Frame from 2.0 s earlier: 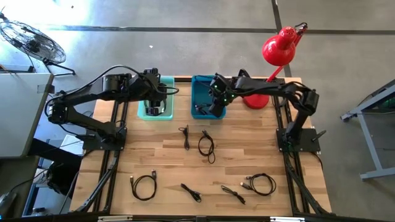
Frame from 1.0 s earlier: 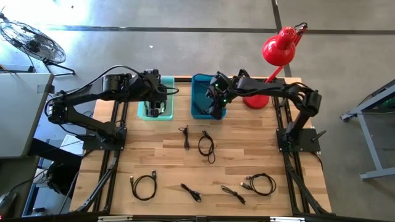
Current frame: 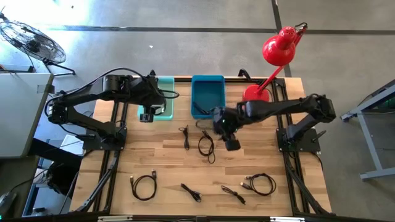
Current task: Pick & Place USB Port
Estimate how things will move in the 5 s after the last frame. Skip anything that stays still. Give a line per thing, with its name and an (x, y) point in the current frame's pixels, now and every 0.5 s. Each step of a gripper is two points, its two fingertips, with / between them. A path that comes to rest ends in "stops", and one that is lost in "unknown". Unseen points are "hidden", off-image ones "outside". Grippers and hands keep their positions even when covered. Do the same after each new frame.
looped black USB cable: (207, 146) (207, 146) (207, 146) (207, 146) (204, 144) (200, 140) (196, 136) (194, 138) (194, 142) (194, 140) (194, 136)
robot's left gripper: (161, 97)/(160, 107) (158, 111)/(157, 120) (145, 112)/(144, 122) (144, 113)/(143, 124) (143, 112)/(143, 122) (144, 109)/(144, 120) (163, 112)/(161, 122) (180, 121)/(176, 126) (185, 121)/(182, 126) (187, 123)/(185, 128) (192, 125)/(190, 130)
robot's right gripper: (219, 140)/(217, 135) (205, 143)/(203, 138) (205, 140)/(203, 135) (205, 142)/(203, 137) (205, 136)/(205, 135) (207, 133)/(207, 133) (198, 119)/(198, 119) (197, 128)/(197, 128) (196, 130)/(196, 130) (195, 127)/(195, 127) (195, 126)/(195, 126)

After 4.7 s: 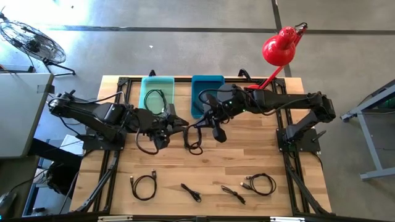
looped black USB cable: (194, 139) (194, 135) (193, 130) (190, 124) (177, 112) (163, 99) (159, 93) stops
robot's left gripper: (189, 124)/(186, 129) (194, 128)/(191, 132) (193, 124)/(193, 124) (187, 117)/(187, 118) (154, 95)/(154, 95) (147, 85)/(147, 86) (152, 87)/(152, 87) (152, 86)/(153, 91) (160, 99)/(159, 107) (177, 115)/(170, 120) (186, 123)/(178, 126)
robot's right gripper: (195, 126)/(195, 126) (195, 126)/(195, 126) (194, 123)/(194, 120) (199, 114)/(200, 105) (218, 102)/(221, 94) (223, 111)/(225, 103) (226, 113)/(227, 106) (230, 113)/(232, 107) stops

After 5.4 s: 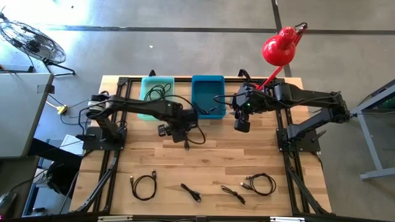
bundled thin black cable: (185, 136) (185, 136) (189, 127) (195, 112) (201, 97) (205, 93) (208, 93) (208, 98) (211, 102) stops
robot's left gripper: (186, 132)/(178, 134) (188, 135)/(181, 137) (184, 138)/(183, 138) (180, 128)/(179, 128) (198, 98)/(197, 99) (203, 76)/(203, 77) (209, 87)/(209, 88) (208, 91)/(208, 92) (209, 90)/(208, 99) (191, 106)/(186, 119) (168, 118)/(164, 131)
robot's right gripper: (231, 114)/(232, 107) (228, 121)/(229, 115) (223, 125)/(224, 119) (223, 122)/(223, 115) (230, 123)/(229, 116) (231, 122)/(231, 115) (232, 122)/(232, 115) (232, 126)/(232, 118) (234, 133)/(233, 125) (248, 149)/(247, 142) (257, 160)/(258, 154)

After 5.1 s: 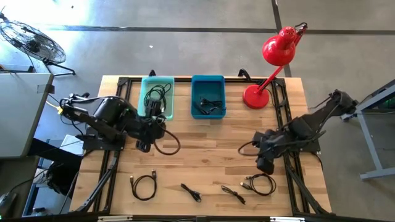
coiled black USB cable: (260, 184) (260, 184) (260, 184) (260, 184) (260, 184) (260, 184) (253, 178) (226, 163) (205, 154) (197, 147) (187, 132)
robot's left gripper: (165, 118)/(162, 131) (162, 128)/(158, 142) (162, 128)/(158, 141) (162, 130)/(158, 144) (162, 131)/(158, 145) (162, 131)/(158, 145) (166, 133)/(162, 146) (175, 134)/(170, 146) (195, 140)/(190, 152) (205, 141)/(198, 152) (195, 129)/(195, 130)
robot's right gripper: (257, 162)/(258, 157) (253, 192)/(256, 188) (256, 195)/(259, 190) (258, 194)/(262, 189) (257, 193)/(261, 189) (256, 191)/(260, 187) (249, 186)/(250, 186) (220, 172)/(220, 172) (208, 169)/(208, 169) (205, 165)/(205, 165) (206, 162)/(205, 157)

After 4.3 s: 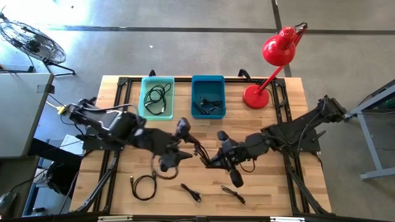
coiled black USB cable: (202, 154) (191, 138) (180, 122) (167, 99) (157, 103) stops
robot's left gripper: (200, 143)/(193, 155) (200, 136)/(199, 138) (174, 110)/(174, 110) (164, 100)/(164, 101) (139, 102)/(139, 102) (145, 100)/(145, 104) (143, 97)/(143, 107) (151, 113)/(149, 126) (156, 123)/(154, 135) (158, 136)/(155, 147) (161, 140)/(157, 151)
robot's right gripper: (206, 167)/(206, 166) (206, 166)/(205, 163) (212, 152)/(212, 144) (219, 145)/(219, 137) (220, 145)/(220, 137) (220, 143)/(221, 134) (220, 144)/(220, 135) (231, 157)/(231, 150) (238, 186)/(238, 180) (230, 193)/(232, 184) (234, 197)/(236, 188)

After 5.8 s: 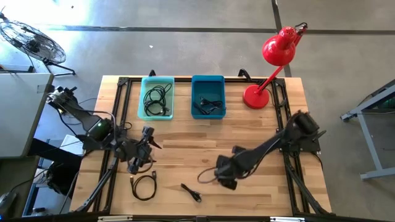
bundled thin black cable: (191, 192) (191, 192) (191, 192) (191, 192) (191, 192) (191, 192) (191, 192) (191, 192) (191, 192) (188, 187) (182, 178)
robot's left gripper: (162, 149)/(157, 161) (164, 137)/(162, 150) (164, 135)/(162, 148) (163, 137)/(161, 149) (150, 149)/(146, 161) (153, 152)/(149, 163) (174, 176)/(166, 185) (188, 183)/(180, 192) (186, 183)/(179, 192) (184, 183)/(183, 185) (172, 164)/(172, 164)
robot's right gripper: (231, 168)/(232, 168) (217, 117)/(217, 117) (213, 104)/(214, 102) (198, 102)/(200, 96) (197, 147)/(195, 138) (192, 169)/(191, 159) (196, 182)/(195, 171) (201, 190)/(199, 179) (204, 196)/(202, 185) (204, 200)/(201, 188) (211, 198)/(208, 187)

